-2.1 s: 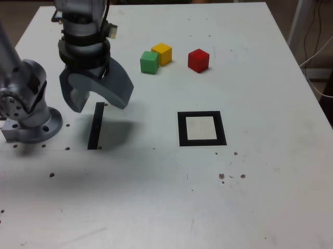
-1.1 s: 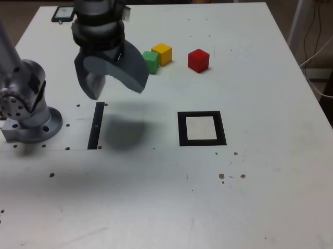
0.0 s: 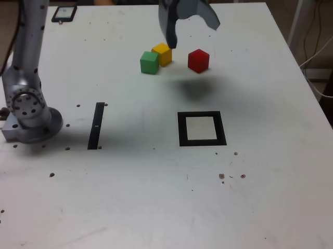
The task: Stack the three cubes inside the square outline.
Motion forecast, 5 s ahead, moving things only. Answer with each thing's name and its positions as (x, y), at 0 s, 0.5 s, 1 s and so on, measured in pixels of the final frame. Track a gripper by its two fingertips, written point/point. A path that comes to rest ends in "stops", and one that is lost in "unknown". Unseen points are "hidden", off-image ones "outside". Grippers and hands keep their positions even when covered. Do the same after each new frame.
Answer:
red cube: (198, 61) (198, 61) (197, 61) (195, 61) (195, 61) (197, 61) (195, 75) (193, 89) (192, 104) (197, 112) (200, 115)
gripper: (213, 40)/(174, 42) (211, 49)/(177, 49) (215, 61)/(185, 61) (202, 65)/(181, 63) (205, 65)/(186, 64) (206, 68)/(192, 67) (219, 57)/(205, 55) (208, 91)/(193, 87) (196, 116)/(181, 114) (204, 122)/(189, 119) (207, 127)/(192, 124)

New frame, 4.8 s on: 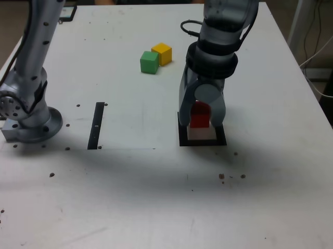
red cube: (199, 114) (201, 117) (203, 120) stops
green cube: (149, 62) (149, 62) (149, 62) (149, 62) (149, 62) (150, 63) (151, 63) (152, 64) (154, 64) stops
gripper: (206, 124)/(191, 121) (215, 128)/(192, 124) (233, 130)/(193, 122) (235, 108)/(187, 98) (217, 57)/(172, 39) (182, 47)/(147, 25) (175, 49)/(144, 31) (181, 67)/(151, 50) (182, 69)/(155, 53) (182, 68)/(155, 54) (183, 76)/(158, 63)

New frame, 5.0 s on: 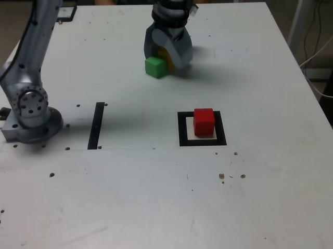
yellow cube: (166, 58) (164, 57) (162, 56) (163, 55) (175, 40) (181, 49) (185, 69) (201, 94) (204, 106) (205, 109) (206, 110)
gripper: (183, 76)/(158, 63) (177, 70)/(157, 60) (173, 68)/(156, 60) (173, 66)/(159, 59) (187, 50)/(172, 43) (195, 62)/(177, 54) (198, 85)/(176, 78) (214, 108)/(190, 103) (218, 123)/(195, 118) (219, 122)/(193, 116) (234, 123)/(191, 114)

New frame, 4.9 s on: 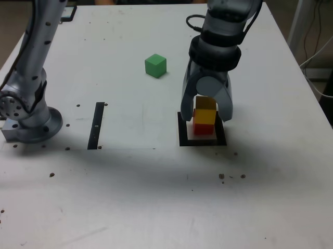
green cube: (156, 66) (156, 66) (156, 66) (156, 66) (156, 66) (155, 66) (152, 67) (153, 68) (157, 66) (174, 52) (189, 45)
gripper: (232, 124)/(192, 115) (229, 118)/(184, 108) (200, 65)/(156, 59) (167, 55)/(128, 46) (165, 71)/(131, 58) (166, 79)/(137, 68) (164, 79)/(142, 71) (158, 77)/(146, 73) (155, 76)/(147, 74) (171, 51)/(163, 49) (188, 56)/(180, 55)

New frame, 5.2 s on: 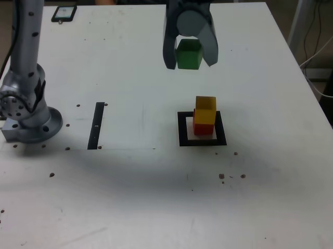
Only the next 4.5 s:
green cube: (189, 54) (201, 73) (205, 83) (205, 87) (207, 91) (213, 96) (214, 96) stops
gripper: (187, 65)/(179, 64) (201, 89)/(193, 89) (203, 93)/(195, 93) (202, 97)/(192, 97) (221, 104)/(193, 101) (241, 101)/(195, 97) (231, 100)/(184, 94) (222, 75)/(172, 67) (161, 60)/(111, 52) (139, 94)/(92, 85)

